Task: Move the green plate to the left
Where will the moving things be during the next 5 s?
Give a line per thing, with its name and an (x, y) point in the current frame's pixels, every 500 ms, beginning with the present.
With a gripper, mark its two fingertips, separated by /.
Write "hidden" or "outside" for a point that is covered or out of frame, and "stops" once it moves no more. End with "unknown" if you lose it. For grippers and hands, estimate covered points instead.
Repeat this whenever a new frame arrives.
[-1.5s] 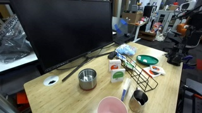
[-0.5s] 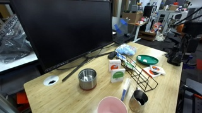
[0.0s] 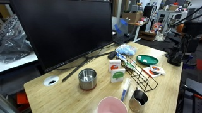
gripper: (181, 51)/(185, 58) (176, 51)/(176, 58) (165, 48)/(163, 53) (163, 47)/(160, 51) (161, 48)/(158, 52) (154, 50)/(149, 54) (148, 52)/(143, 56) (144, 55)/(138, 58) (141, 56)/(135, 59) stops

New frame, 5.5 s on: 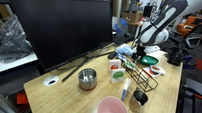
green plate: (147, 60) (147, 60) (147, 59) (147, 59) (146, 60) (145, 60) (144, 59) (144, 59) (144, 57) (145, 55) (144, 50)
white marshmallow: (145, 61) (145, 61) (145, 62) (145, 62) (144, 62) (143, 61) (142, 60) (142, 59) (143, 57) (148, 55) (150, 52)
gripper: (141, 60)/(134, 63) (141, 60)/(135, 63) (140, 62)/(137, 63) (139, 62)/(137, 62) (138, 61)/(137, 61) (137, 61)/(137, 61) (137, 59)/(136, 59) (136, 58)/(136, 58) (137, 56)/(137, 56) (139, 53)/(138, 53) (138, 50)/(137, 50)

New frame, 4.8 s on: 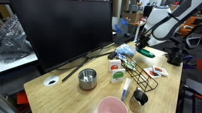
green plate: (146, 52) (143, 47) (139, 45) (135, 43) (130, 41) (126, 41) (125, 41) (124, 42) (117, 44) (110, 47) (106, 51)
white marshmallow: hidden hidden hidden (129, 41) (124, 41) (121, 43) (120, 43) (119, 44) (113, 47) (107, 51) (103, 55)
white marshmallow: (151, 54) (148, 48) (144, 44) (140, 41) hidden hidden (124, 36) (123, 36) (113, 40) (103, 44) (98, 47)
gripper: (139, 51)/(138, 51) (137, 47)/(136, 47) (133, 46)/(133, 46) (130, 46)/(129, 47) (127, 46)/(127, 47) (125, 46)/(126, 47) (125, 46)/(126, 47) (125, 47)/(125, 47) (120, 50)/(120, 51) (114, 54)/(114, 55) (113, 56)/(114, 56)

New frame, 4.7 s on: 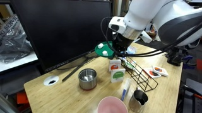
green plate: (108, 49) (105, 52) (101, 54) (91, 67) (80, 83) (76, 87) (75, 89) (72, 92) (68, 93) (71, 93) (68, 94)
white marshmallow: (105, 53) (102, 56) (99, 59) (90, 74) (80, 94) (77, 99) (77, 101) (75, 103) (72, 103) (75, 103) (72, 106)
white marshmallow: (100, 46) (97, 48) (93, 51) (80, 64) (66, 81) (61, 87) (61, 89) (57, 93) (54, 95) (58, 96) (55, 98)
gripper: (113, 56)/(114, 56) (113, 56)/(114, 57) (109, 61)/(109, 62) (102, 72)/(102, 73) (95, 91)/(96, 92) (93, 92)/(94, 93) (93, 94)/(94, 95) (90, 96)/(91, 97) (86, 96)/(87, 96) (87, 95)/(88, 95) (86, 97)/(87, 97)

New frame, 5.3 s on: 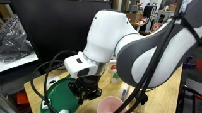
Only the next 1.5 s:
green plate: (61, 99) (63, 103) (67, 107) (69, 109)
gripper: (79, 101)/(81, 102) (80, 106)/(82, 106) (84, 110)/(86, 110) (84, 107)/(90, 108)

